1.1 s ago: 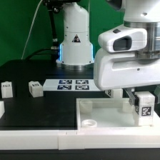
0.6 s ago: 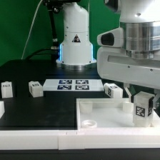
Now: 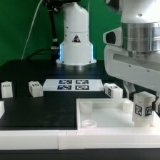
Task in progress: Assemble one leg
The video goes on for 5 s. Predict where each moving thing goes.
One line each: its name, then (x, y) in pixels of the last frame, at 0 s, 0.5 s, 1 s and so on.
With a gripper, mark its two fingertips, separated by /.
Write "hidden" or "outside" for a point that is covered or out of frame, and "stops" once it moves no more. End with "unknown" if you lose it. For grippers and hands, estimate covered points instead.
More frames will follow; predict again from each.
white table leg with tags: (144, 110) (144, 110) (144, 110) (144, 110) (143, 110) (143, 110) (144, 110) (144, 110) (144, 110) (141, 110) (139, 110)
white square tabletop: (116, 115) (116, 115) (116, 115) (116, 115) (116, 115) (116, 115) (116, 115) (116, 115) (116, 115) (114, 115) (112, 115)
gripper: (135, 101)/(155, 109) (130, 103)/outside (130, 107)/(159, 102) (134, 107)/(153, 103) (135, 105)/(150, 105) (137, 103)/(150, 107) (134, 101)/(155, 110) (128, 103)/outside (128, 107)/(156, 103) (129, 108)/(150, 103) (133, 107)/(147, 105)

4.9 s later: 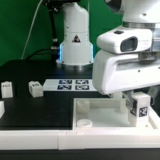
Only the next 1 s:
white table leg with tags: (139, 110) (140, 110) (132, 108)
white square tabletop: (112, 115) (112, 114) (104, 112)
gripper: (134, 107)/(146, 105) (133, 105)/(148, 107) (126, 102)/(139, 107)

